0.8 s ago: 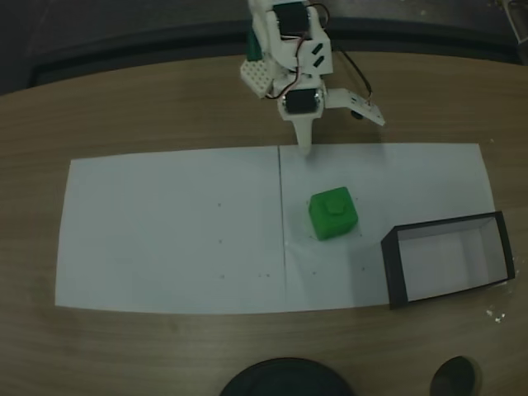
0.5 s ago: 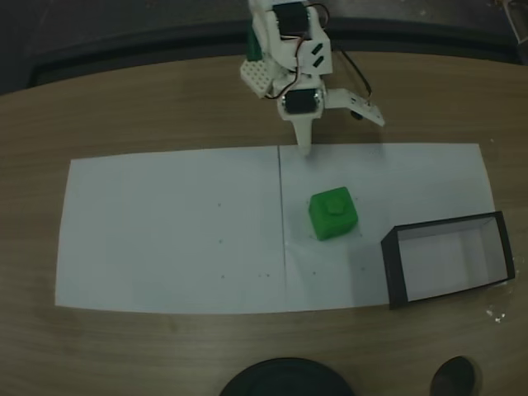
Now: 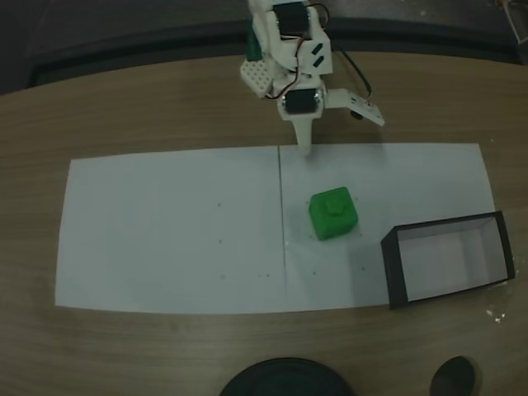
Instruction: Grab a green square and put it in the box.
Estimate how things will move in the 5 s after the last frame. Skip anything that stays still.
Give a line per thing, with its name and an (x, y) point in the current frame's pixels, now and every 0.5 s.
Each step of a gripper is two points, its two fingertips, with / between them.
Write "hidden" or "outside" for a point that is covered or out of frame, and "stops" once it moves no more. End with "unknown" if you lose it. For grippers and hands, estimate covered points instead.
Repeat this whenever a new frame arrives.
white robot gripper: (305, 153)/(304, 156) (305, 153)/(304, 156) (305, 153)/(304, 156) (305, 153)/(304, 156) (305, 153)/(304, 156) (305, 131)/(304, 134) (305, 103)/(304, 104) outside (338, 121)/(328, 107) (353, 219)/(336, 185) (363, 231)/(342, 197)

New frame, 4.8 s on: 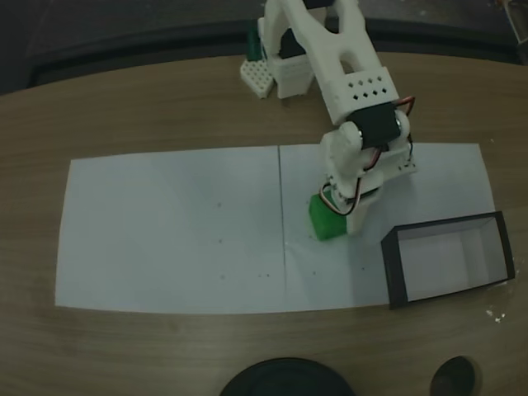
green toy block: (333, 214) (355, 212) (405, 214) (475, 226) (467, 249) (471, 265) stops
white robot gripper: (352, 233)/(335, 198) (379, 229)/(353, 195) (430, 225)/(397, 198) (502, 230)/(461, 210) (496, 245)/(453, 224) (442, 203)/(435, 198) (364, 118)/(360, 117) (302, 58)/(300, 59) (301, 95)/(300, 96) (301, 131)/(300, 133) (300, 153)/(300, 156)

